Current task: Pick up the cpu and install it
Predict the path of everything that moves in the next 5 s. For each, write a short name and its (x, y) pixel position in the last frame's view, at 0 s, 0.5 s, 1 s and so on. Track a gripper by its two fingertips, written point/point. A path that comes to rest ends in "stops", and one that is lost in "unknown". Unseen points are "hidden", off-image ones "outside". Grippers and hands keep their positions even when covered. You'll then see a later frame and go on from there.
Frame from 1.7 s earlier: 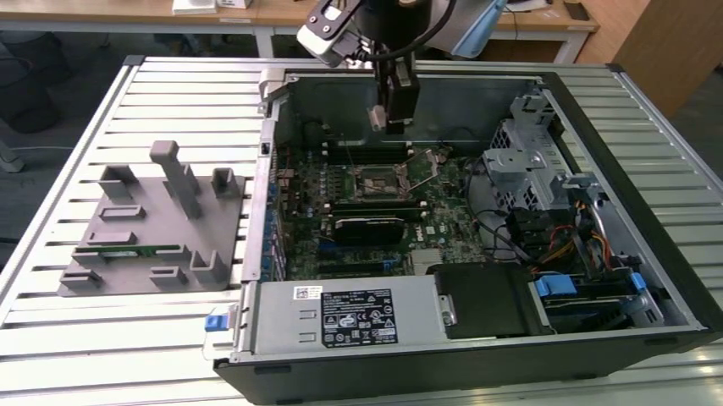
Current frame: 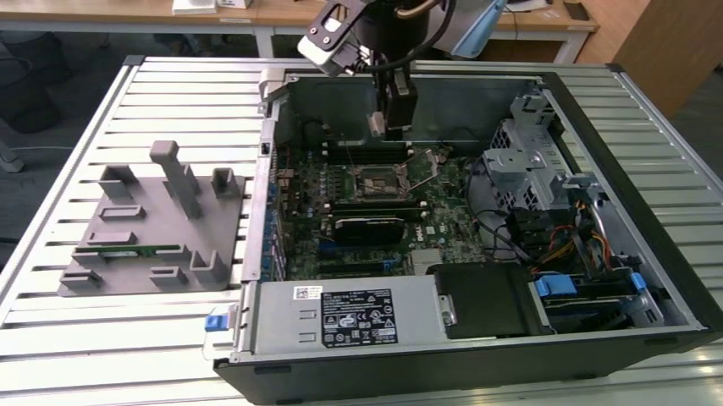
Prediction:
square silver CPU: (390, 122) (389, 122) (388, 123) (387, 125) (387, 129) (386, 133) (385, 137) (384, 141) (384, 145) stops
gripper: (391, 143)/(385, 120) (391, 143)/(385, 120) (389, 142)/(383, 120) (388, 146)/(383, 124) (387, 150)/(382, 128) (386, 153)/(381, 131) (385, 156)/(380, 135) (385, 161)/(380, 139) (384, 165)/(379, 143) stops

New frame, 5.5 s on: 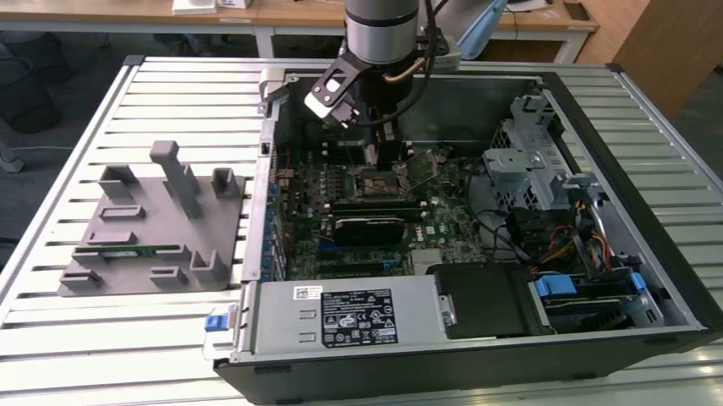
square silver CPU: (383, 153) (383, 155) (382, 156) (382, 157) (382, 160) (382, 163) (381, 165) (381, 168) (380, 170) stops
gripper: (383, 173)/(378, 151) (382, 173)/(378, 152) (382, 174)/(378, 153) (382, 176)/(378, 155) (381, 179)/(377, 158) (380, 182)/(377, 161) (380, 184)/(377, 163) (379, 186)/(376, 165) (379, 188)/(376, 168) stops

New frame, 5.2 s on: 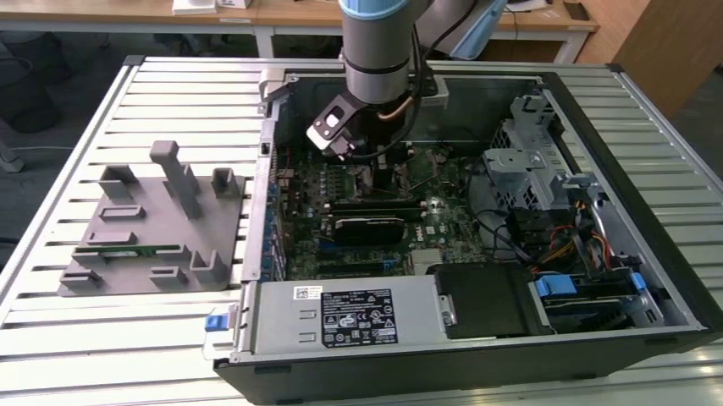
gripper: (378, 194)/(375, 173) (378, 196)/(375, 175) (378, 197)/(376, 176) (379, 199)/(376, 175) (379, 199)/(376, 175) (379, 198)/(376, 174) (380, 195)/(377, 171) (380, 190)/(377, 169) (379, 182)/(377, 171) (378, 175)/(378, 172) (378, 171)/(378, 170)

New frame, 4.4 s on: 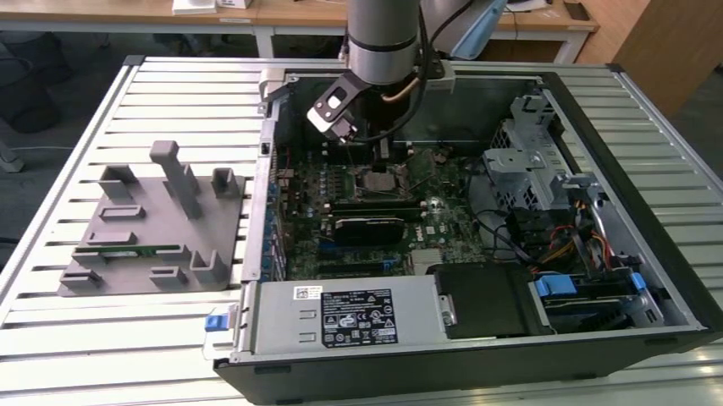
gripper: (378, 176)/(378, 172) (378, 171)/(378, 171) (378, 169)/(378, 169) (378, 167)/(378, 166) (378, 162)/(378, 162) (378, 157)/(378, 157) (378, 154)/(378, 154) (379, 159)/(379, 158) (383, 159)/(382, 158) (387, 159)/(387, 158) (390, 158)/(390, 158)

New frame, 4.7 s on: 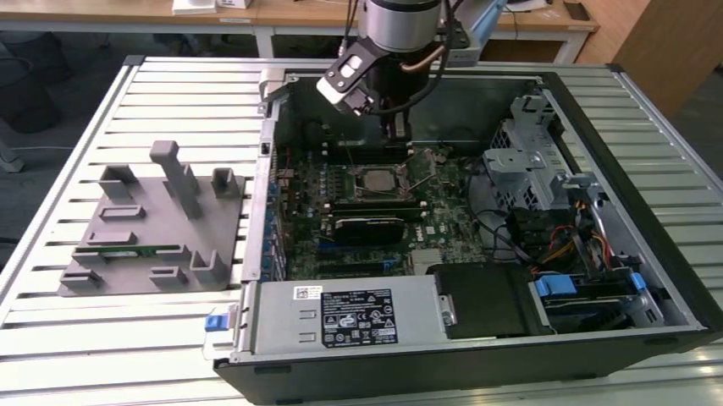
gripper: (388, 158)/(388, 158) (391, 158)/(391, 158) (393, 158)/(393, 158) (396, 158)/(395, 158) (403, 158)/(403, 158) (408, 158)/(408, 158) (410, 158)/(410, 158) (415, 158)/(415, 157) (417, 156)/(417, 156) (420, 154)/(420, 153) (428, 154)/(428, 154)

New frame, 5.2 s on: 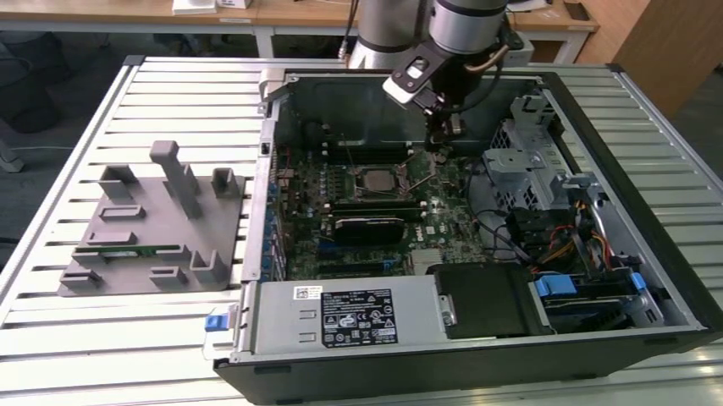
gripper: (430, 154)/(429, 154) (432, 155)/(432, 155) (437, 156)/(437, 156) (440, 158)/(440, 158) (442, 160)/(441, 160) (440, 164)/(440, 163) (439, 165)/(438, 165) (433, 165)/(433, 165) (430, 165)/(430, 165) stops

